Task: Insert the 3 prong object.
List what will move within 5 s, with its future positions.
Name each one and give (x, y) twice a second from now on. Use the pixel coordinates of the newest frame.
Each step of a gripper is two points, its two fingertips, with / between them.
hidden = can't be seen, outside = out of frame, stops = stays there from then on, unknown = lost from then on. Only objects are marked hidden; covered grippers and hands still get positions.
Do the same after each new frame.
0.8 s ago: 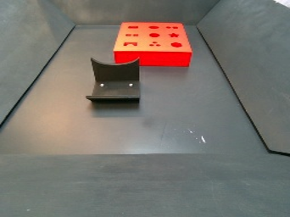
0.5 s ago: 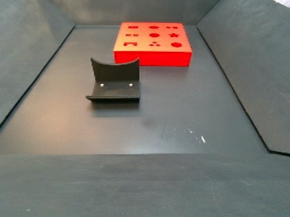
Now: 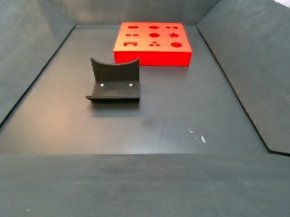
brown three-prong peg: hidden hidden hidden hidden (152, 10) (151, 12) (152, 16) (153, 21) (154, 24) (156, 27) (157, 32)
robot gripper: outside outside outside outside (143, 5)/(161, 5) (143, 7)/(161, 8) (143, 13)/(161, 14) (144, 19)/(162, 20) (146, 21)/(163, 23) (147, 25)/(165, 27) (149, 30)/(166, 32)

